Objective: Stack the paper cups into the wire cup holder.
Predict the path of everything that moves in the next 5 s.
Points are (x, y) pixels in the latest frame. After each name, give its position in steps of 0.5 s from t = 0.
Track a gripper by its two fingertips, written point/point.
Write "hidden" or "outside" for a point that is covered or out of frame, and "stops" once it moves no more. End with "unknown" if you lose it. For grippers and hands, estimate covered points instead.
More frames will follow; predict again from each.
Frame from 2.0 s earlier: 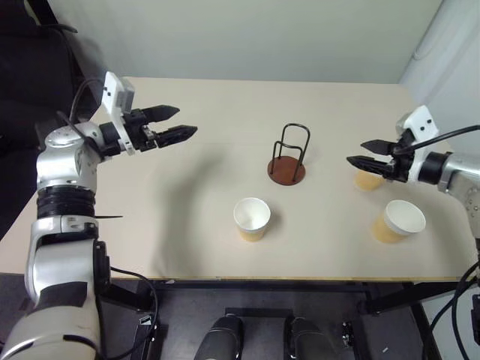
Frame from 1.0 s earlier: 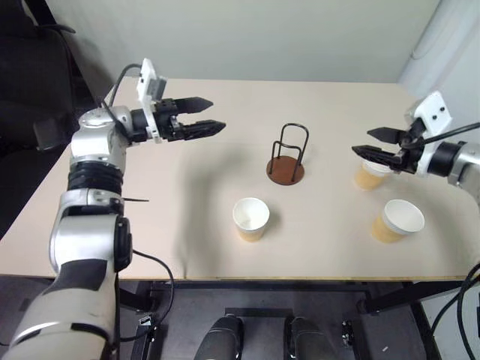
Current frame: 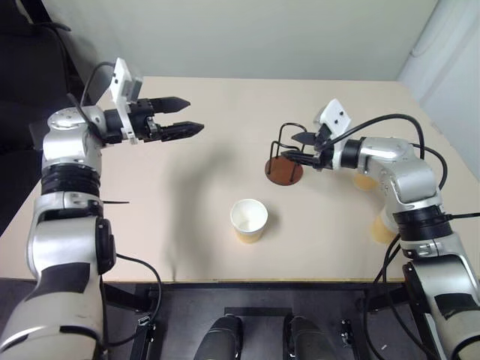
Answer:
wire cup holder with wooden base: (287, 156) (287, 156) (287, 156) (287, 156) (287, 156) (286, 155) (286, 155) (289, 157) (301, 175) (301, 192) (302, 192)
left gripper: (191, 103)/(205, 126) (191, 101)/(205, 123) (193, 95)/(207, 119) (194, 94)/(208, 117) (195, 95)/(209, 118) (194, 93)/(209, 116) (194, 93)/(209, 116) (196, 92)/(211, 115) (203, 92)/(215, 114) stops
right gripper: (291, 137)/(281, 153) (293, 136)/(283, 153) (287, 131)/(277, 148) (284, 141)/(281, 147) (284, 143)/(283, 146) (286, 139)/(279, 156) (285, 160)/(283, 163) (292, 160)/(292, 163) (310, 175)/(309, 178) (309, 191)/(308, 195) (312, 183)/(312, 218)

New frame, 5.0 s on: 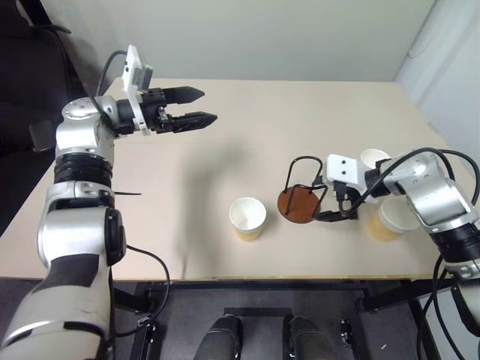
tan and white paper cup: (370, 168) (370, 168) (370, 168) (372, 169) (377, 169) (365, 145) (337, 145) (330, 159) (309, 192) stops
left gripper: (205, 94)/(217, 117) (216, 101)/(226, 126) (241, 121)/(243, 150) (251, 125)/(249, 156) (248, 124)/(247, 156) (233, 141)/(231, 169) (239, 140)/(237, 169) (236, 139)/(235, 168) (236, 136)/(236, 164) (239, 130)/(235, 162) (262, 148)/(248, 181)
right gripper: (312, 183)/(312, 218) (333, 169)/(331, 202) (360, 158)/(356, 191) (373, 160)/(367, 187) (376, 173)/(375, 178) (371, 155)/(367, 161) (349, 151)/(341, 164) (341, 165)/(334, 177) (323, 160)/(325, 187) (344, 137)/(341, 165) (362, 139)/(359, 166)

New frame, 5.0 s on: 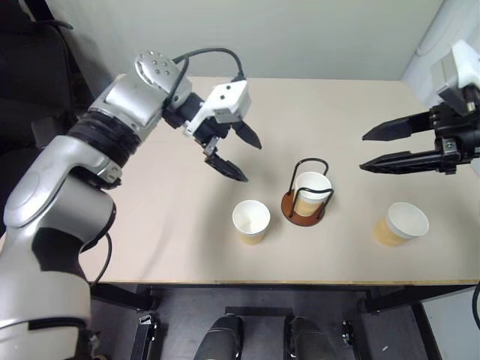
tan and white paper cup: (251, 220) (254, 220) (254, 220) (254, 220) (254, 220) (239, 226) (248, 196) (273, 159) (300, 144) (313, 149) (314, 156)
left gripper: (262, 148)/(248, 181) (262, 169)/(247, 200) (269, 174)/(257, 202) (265, 185)/(250, 213) (269, 191)/(251, 219) (254, 212)/(251, 218) (261, 184)/(258, 189) (286, 146)/(284, 151) (315, 127)/(312, 135) (330, 133)/(327, 140) (331, 141)/(328, 147)
right gripper: (362, 139)/(359, 166) (355, 128)/(353, 156) (359, 130)/(358, 159) (363, 134)/(362, 163) (362, 137)/(362, 166) (356, 140)/(356, 168) (365, 140)/(363, 167) (391, 132)/(387, 156) (408, 130)/(402, 155) (411, 132)/(407, 157) (411, 136)/(407, 160)

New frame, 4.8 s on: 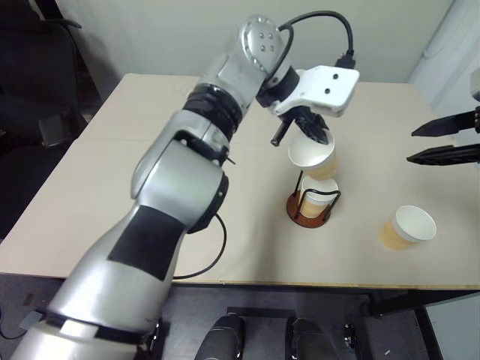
tan and white paper cup: (313, 153) (315, 160) (315, 165) (313, 169) (313, 175) (316, 182) (319, 187) stops
tan and white paper cup: (408, 227) (408, 227) (408, 227) (408, 227) (408, 227) (408, 227) (408, 227) (407, 226) (406, 225) (395, 207) (375, 177)
left gripper: (331, 138)/(328, 145) (332, 144)/(329, 151) (331, 150)/(328, 157) (329, 153)/(324, 162) (329, 145)/(319, 164) (320, 118)/(317, 145) (314, 97)/(315, 129) (314, 99)/(314, 131) (298, 110)/(296, 142) (280, 119)/(277, 150) (268, 123)/(266, 153)
right gripper: (411, 134)/(407, 159) (411, 137)/(407, 162) (410, 137)/(406, 161) (409, 134)/(405, 158) (407, 138)/(403, 162) (400, 160)/(395, 183) (397, 186)/(392, 208) (407, 213)/(405, 236) (409, 226)/(406, 247) (398, 212)/(392, 230) (383, 181)/(373, 197)

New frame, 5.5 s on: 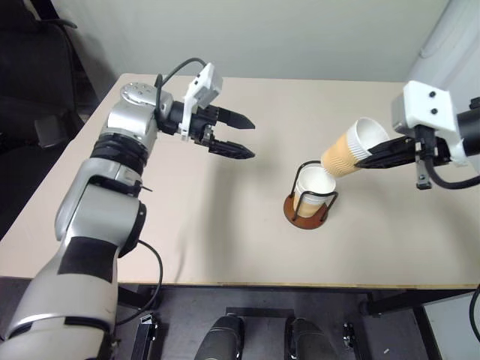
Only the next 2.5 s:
tan and white paper cup: (355, 147) (342, 161) (331, 171) (317, 183) (321, 185) (317, 183)
right gripper: (367, 151)/(354, 165) (353, 164)/(342, 178) (341, 176)/(336, 189) (321, 166)/(323, 196) (352, 145)/(346, 176) (388, 136)/(373, 163)

